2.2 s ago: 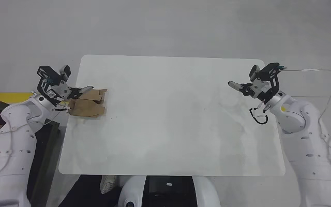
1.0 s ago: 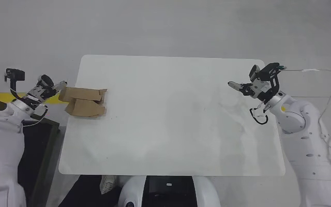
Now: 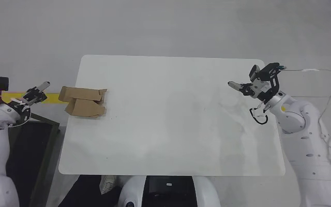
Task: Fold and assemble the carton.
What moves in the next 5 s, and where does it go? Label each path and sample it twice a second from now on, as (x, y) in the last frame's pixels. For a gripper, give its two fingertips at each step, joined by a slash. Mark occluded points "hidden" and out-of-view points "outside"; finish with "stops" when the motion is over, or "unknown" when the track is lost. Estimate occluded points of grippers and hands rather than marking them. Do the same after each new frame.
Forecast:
brown cardboard carton: (84, 102) (84, 102) (84, 102) (85, 93) (86, 84) (98, 76) (130, 78) (157, 113) (161, 140) stops
robot's left gripper: (42, 93)/(48, 82) (44, 107)/(46, 90) (57, 106)/(60, 88) (65, 100)/(67, 89) (63, 85)/(63, 85) (72, 62)/(72, 62) (113, 60)/(113, 60) (147, 87)/(146, 87) (156, 110)/(156, 110) stops

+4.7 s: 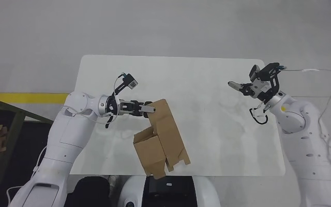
brown cardboard carton: (161, 140) (161, 140) (158, 143) (162, 142) (166, 143) (172, 144) (177, 142) (177, 141) (177, 141) (179, 135) (189, 109)
robot's left gripper: (156, 110)/(156, 110) (156, 110)/(156, 110) (155, 114)/(155, 114) (163, 112)/(163, 112) (164, 112)/(164, 112) (174, 117)/(174, 116) (179, 113)/(179, 113) (180, 112)/(180, 112) (181, 112)/(181, 112) (175, 107)/(176, 99) (169, 99)/(170, 89)
robot's right gripper: (228, 85)/(249, 68) (227, 85)/(248, 69) (223, 95)/(229, 85) (216, 103)/(210, 103) (215, 103)/(209, 103) (208, 125)/(197, 122) (201, 130)/(192, 128) (191, 134)/(190, 133) (188, 135)/(188, 135) (190, 131)/(190, 131) (200, 104)/(200, 104)

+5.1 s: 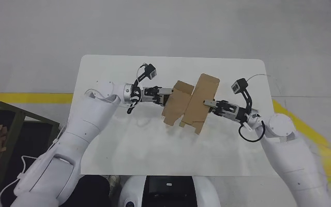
brown cardboard carton: (191, 103) (197, 98) (197, 99) (193, 104) (195, 124) (192, 138) (190, 138) (190, 134) (197, 116) (196, 112) (195, 114)
robot's left gripper: (171, 101)/(172, 90) (178, 107)/(181, 98) (183, 102)/(183, 101) (178, 104)/(178, 103) (181, 124)/(181, 124) (178, 131)/(178, 131) (175, 132)/(175, 132) (170, 126)/(172, 125) (162, 114)/(162, 101) (168, 112)/(168, 99) (168, 107)/(168, 96)
robot's right gripper: (203, 102)/(203, 102) (208, 97)/(208, 97) (208, 98)/(208, 98) (225, 100)/(211, 106) (231, 116)/(214, 121) (218, 130)/(205, 133) (208, 133)/(205, 134) (208, 131)/(208, 131) (216, 119)/(216, 119) (214, 116)/(214, 116) (213, 119)/(213, 119)

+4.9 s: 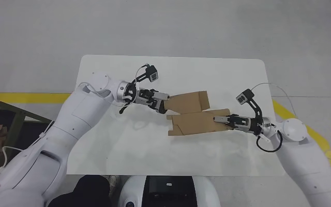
brown cardboard carton: (195, 114) (192, 115) (194, 112) (194, 111) (194, 111) (194, 112) (193, 112) (192, 112) (185, 118) (182, 121) (183, 122)
robot's left gripper: (168, 108)/(168, 96) (171, 106)/(171, 94) (172, 106)/(173, 93) (173, 107)/(175, 97) (173, 109)/(176, 101) (172, 108)/(175, 102) (173, 106)/(174, 103) (174, 104)/(174, 103) (174, 110)/(174, 110) (176, 115)/(176, 115) (176, 115)/(176, 115)
robot's right gripper: (213, 118)/(213, 118) (209, 119)/(209, 119) (211, 116)/(211, 117) (211, 116)/(211, 116) (211, 116)/(211, 116) (211, 117)/(211, 117) (210, 118)/(210, 118) (217, 113)/(213, 117) (227, 115)/(213, 114) (211, 125)/(196, 121) (208, 122)/(192, 120)

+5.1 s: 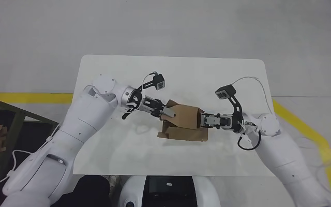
robot's left gripper: (176, 116)/(176, 116) (176, 116)/(176, 116) (175, 116)/(175, 116) (176, 117)/(176, 117) (176, 118)/(176, 118) (172, 117)/(172, 108) (176, 114)/(173, 103) (180, 116)/(181, 107) (179, 117)/(183, 111) (171, 114)/(171, 103) (168, 112)/(168, 101)
robot's right gripper: (208, 121)/(191, 119) (202, 119)/(189, 118) (191, 121)/(190, 121) (192, 119)/(191, 119) (190, 120)/(190, 120) (192, 118)/(192, 118) (189, 118)/(189, 118) (188, 118)/(188, 118) (188, 118)/(187, 118) (189, 117)/(189, 117) (182, 126)/(182, 126)

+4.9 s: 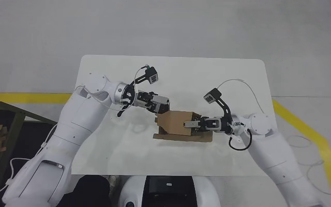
brown cardboard carton: (180, 126) (184, 121) (189, 115) (194, 109) (195, 107) (192, 105) (191, 105) (193, 105) (197, 114) stops
robot's left gripper: (168, 111)/(168, 101) (168, 112)/(168, 101) (172, 116)/(171, 107) (177, 121)/(177, 113) (181, 125)/(182, 116) (181, 122)/(183, 113) (180, 121)/(182, 111) (178, 118)/(180, 108) (163, 112)/(161, 101) (162, 113)/(161, 104) (167, 98)/(168, 106)
robot's right gripper: (184, 124)/(183, 124) (182, 123)/(182, 123) (191, 111)/(191, 111) (195, 105)/(195, 105) (196, 103)/(196, 103) (193, 106)/(192, 106) (191, 107)/(191, 107) (194, 105)/(193, 105) (199, 114)/(199, 114) stops

